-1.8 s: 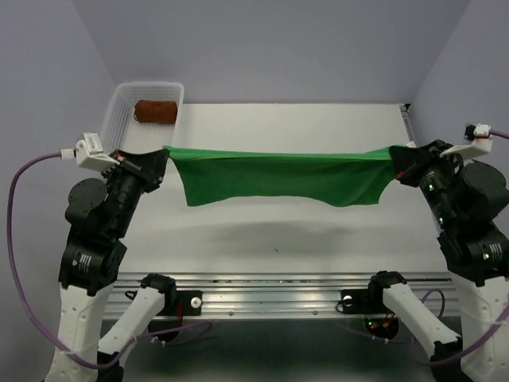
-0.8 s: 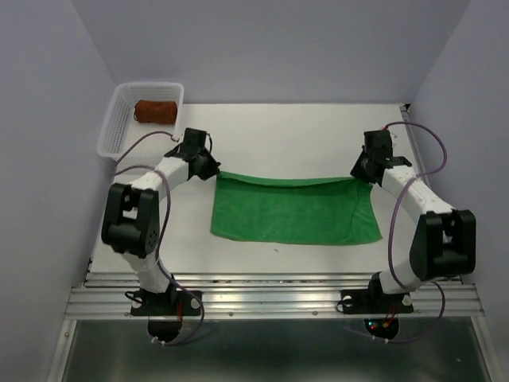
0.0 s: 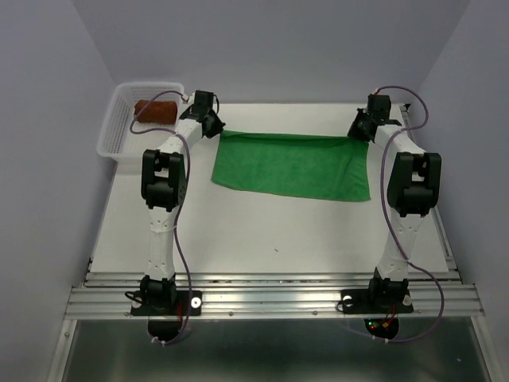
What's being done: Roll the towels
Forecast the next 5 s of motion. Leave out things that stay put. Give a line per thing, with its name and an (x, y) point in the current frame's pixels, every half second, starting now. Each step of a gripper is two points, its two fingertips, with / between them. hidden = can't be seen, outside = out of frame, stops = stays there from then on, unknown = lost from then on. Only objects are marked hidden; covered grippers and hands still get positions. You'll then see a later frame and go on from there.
green towel: (292, 166) (292, 171) (291, 174) (291, 176) stops
robot's left gripper: (220, 131)/(220, 131) (218, 146)/(218, 146) (213, 148)/(213, 148) (212, 163)/(212, 163) (211, 168)/(211, 168) (211, 174)/(211, 174) (208, 176)/(211, 174) (192, 184)/(211, 172) (212, 151)/(233, 140) (223, 164)/(243, 155) (216, 169)/(235, 158)
robot's right gripper: (351, 135)/(351, 135) (352, 154)/(352, 154) (354, 166)/(354, 166) (354, 176)/(354, 176) (354, 183)/(354, 183) (354, 188)/(354, 188) (351, 193)/(356, 195) (362, 199)/(380, 208) (346, 163)/(369, 174) (337, 169)/(358, 180) (342, 168)/(362, 179)

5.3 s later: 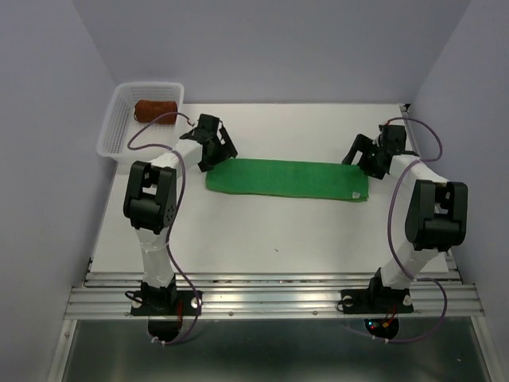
green towel: (287, 178) (287, 178) (287, 178) (288, 178) (290, 178) (309, 178) (303, 178) (294, 178) (285, 178) (279, 177) (276, 177)
robot's left gripper: (213, 167)/(233, 157) (197, 172)/(218, 161) (201, 180)/(209, 176) (205, 178)/(209, 177) (208, 178)/(210, 177) (233, 183)/(234, 182) (236, 184)/(237, 183) stops
robot's right gripper: (343, 162)/(363, 172) (355, 168)/(377, 179) (353, 181)/(373, 190) (359, 185)/(366, 188) (366, 186)/(366, 186) (390, 174)/(390, 174) (363, 165)/(363, 165) (324, 165)/(324, 165) (289, 161)/(289, 161) (267, 161)/(267, 161) (255, 163)/(255, 163)

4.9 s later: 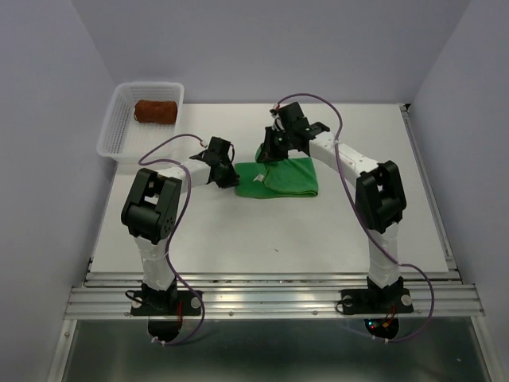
robot's left gripper: (237, 184)/(238, 183) (237, 184)/(238, 183) (237, 184)/(238, 183) (233, 184)/(238, 181) (221, 185)/(231, 179) (230, 167)/(252, 157) (256, 170)/(277, 164) (235, 178)/(255, 169) (226, 178)/(247, 170) (245, 172)/(267, 165) (242, 189)/(263, 182)
robot's right gripper: (257, 162)/(257, 162) (247, 166)/(247, 166) (244, 173)/(244, 173) (239, 176)/(243, 176) (225, 165)/(243, 168) (270, 148)/(291, 154) (282, 163)/(301, 170) (286, 163)/(306, 171) (286, 164)/(305, 170) (283, 152)/(301, 154) (284, 156)/(303, 161)

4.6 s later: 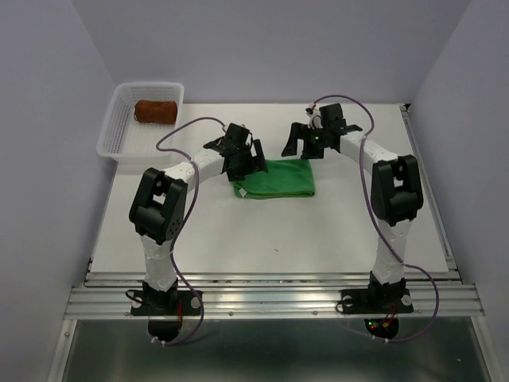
green towel: (273, 178) (273, 183) (272, 187) (272, 191) (266, 191) stops
robot's left gripper: (245, 178)/(266, 171) (241, 189)/(262, 182) (247, 168)/(267, 162) (259, 161)/(279, 159) (263, 155)/(283, 154) (233, 146)/(255, 141) (219, 202)/(240, 193) (231, 221)/(252, 214) (241, 223)/(251, 220) (248, 222)/(248, 222) (243, 219)/(243, 219)
robot's right gripper: (282, 155)/(300, 158) (284, 155)/(303, 161) (295, 176)/(315, 183) (273, 206)/(293, 215) (260, 207)/(281, 213) (263, 172)/(283, 176) (262, 162)/(281, 165) (264, 164)/(281, 165) (274, 158)/(293, 153) (278, 215)/(296, 197) (276, 235)/(287, 211)

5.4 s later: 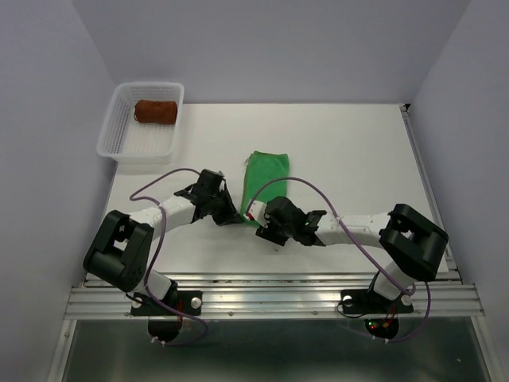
robot's left gripper: (242, 220)/(242, 220) (240, 219)/(240, 219) (243, 203)/(243, 203) (244, 196)/(244, 196) (240, 197)/(244, 194) (233, 207)/(245, 200) (237, 209)/(249, 201) (240, 204)/(248, 199) (242, 201)/(242, 201) (239, 204)/(239, 204) (240, 206)/(240, 206)
robot's right gripper: (272, 232)/(279, 216) (272, 224)/(272, 223) (270, 216)/(270, 215) (273, 200)/(274, 199) (272, 204)/(273, 203) (272, 202)/(272, 202) (271, 201)/(271, 201) (270, 202)/(272, 200) (267, 200)/(276, 181) (255, 226)/(260, 206) (260, 223)/(264, 206)

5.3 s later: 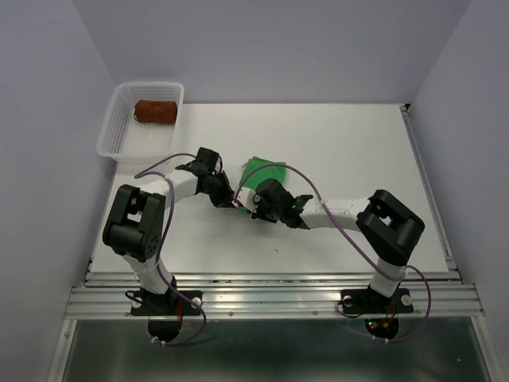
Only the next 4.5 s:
green towel: (261, 187) (260, 186) (261, 185) (262, 184) (264, 182) (265, 181) (267, 180) (270, 179) (264, 184) (257, 190)
robot's left gripper: (240, 205)/(240, 205) (233, 204)/(244, 197) (228, 199)/(244, 190) (230, 196)/(245, 187) (234, 199)/(250, 190) (241, 194)/(255, 184) (246, 186)/(255, 180) (250, 184)/(254, 181) (240, 192)/(244, 190) (236, 195)/(241, 193)
robot's right gripper: (263, 210)/(264, 208) (263, 210)/(263, 208) (260, 207)/(261, 206) (264, 199)/(265, 199) (267, 197)/(267, 198) (268, 196)/(269, 197) (268, 196)/(269, 196) (270, 190)/(275, 191) (261, 202)/(270, 189) (247, 215)/(253, 197)

